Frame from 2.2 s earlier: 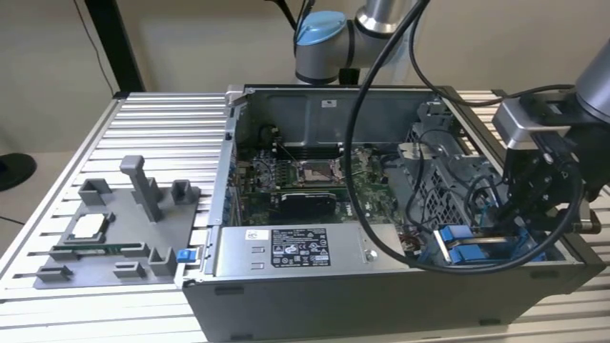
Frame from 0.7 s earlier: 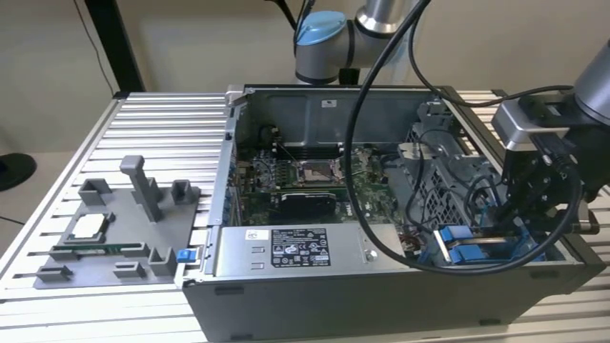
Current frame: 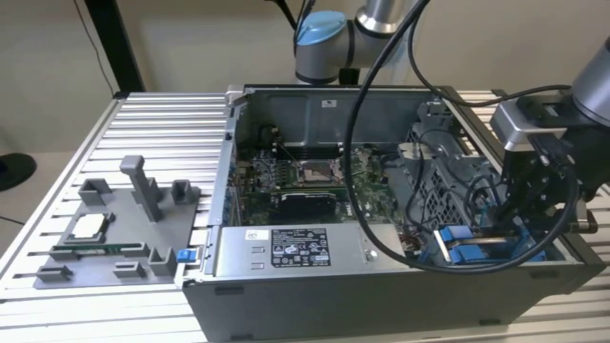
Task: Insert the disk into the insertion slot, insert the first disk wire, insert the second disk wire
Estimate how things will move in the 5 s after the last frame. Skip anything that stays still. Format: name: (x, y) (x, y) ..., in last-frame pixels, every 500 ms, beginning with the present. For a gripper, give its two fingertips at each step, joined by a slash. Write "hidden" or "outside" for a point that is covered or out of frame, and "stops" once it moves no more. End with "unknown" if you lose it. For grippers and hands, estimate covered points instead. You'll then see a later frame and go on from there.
gripper: (506, 220)/(506, 220) (507, 219)/(507, 219) (506, 219)/(506, 219) (503, 220)/(503, 220) (501, 223)/(501, 223) (500, 223)/(500, 223) (506, 216)/(506, 216) (513, 207)/(513, 207) (517, 202)/(517, 202) stops

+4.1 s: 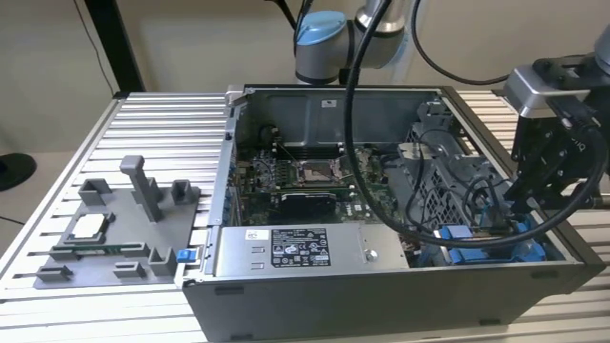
gripper: (517, 202)/(517, 202) (517, 201)/(517, 201) (520, 201)/(520, 201) (526, 201)/(526, 201) (524, 180)/(547, 216) (523, 167)/(561, 225) (526, 167)/(564, 225) (527, 167)/(566, 225) (527, 167)/(566, 225) (528, 167)/(567, 225) (531, 170)/(571, 229)

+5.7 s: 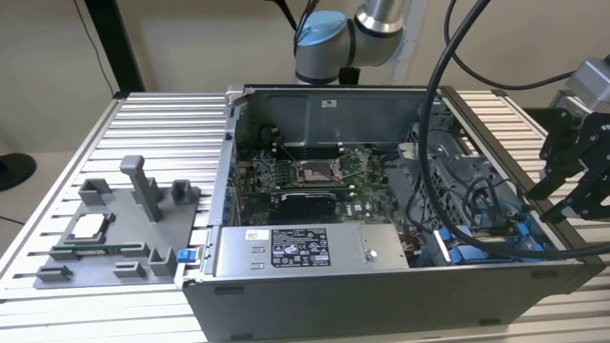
gripper: (532, 171)/(572, 231) (532, 171)/(572, 231) (530, 166)/(566, 226) (530, 165)/(565, 226) (532, 168)/(566, 230) (531, 169)/(564, 231) (529, 170)/(561, 232) (527, 173)/(559, 235) (525, 174)/(558, 237) (524, 171)/(554, 233) (521, 163)/(547, 226)

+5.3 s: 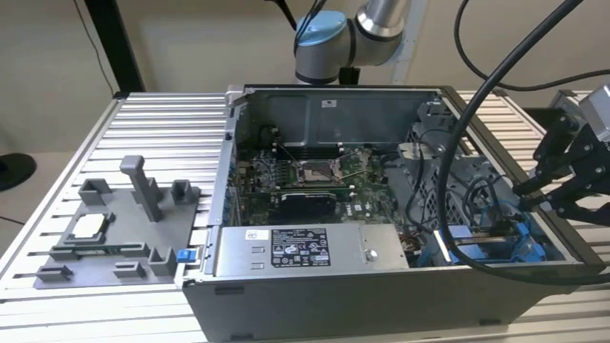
thin disk data cable: (497, 178) (497, 179) (495, 178) (491, 176) (486, 173) (482, 171) (478, 169) (470, 169) (466, 171) stops
gripper: (521, 163)/(546, 226) (524, 197)/(524, 197) (524, 197)/(524, 197) (524, 196)/(524, 196) (524, 188)/(524, 188) (518, 183)/(518, 183) (502, 184)/(502, 184) (492, 186)/(492, 186) (488, 189)/(488, 189) (485, 193)/(485, 193) (489, 195)/(489, 195)

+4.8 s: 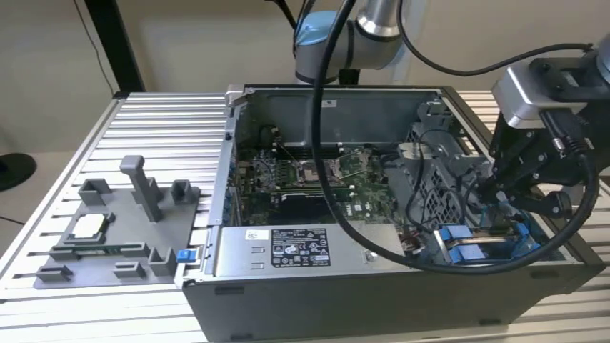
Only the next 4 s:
thin disk data cable: (464, 173) (467, 177) (470, 180) (472, 182) stops
gripper: (487, 194)/(487, 194) (492, 196)/(492, 196) (495, 203)/(495, 203) (500, 214)/(500, 214) (502, 217)/(502, 217) (502, 218)/(502, 218) stops

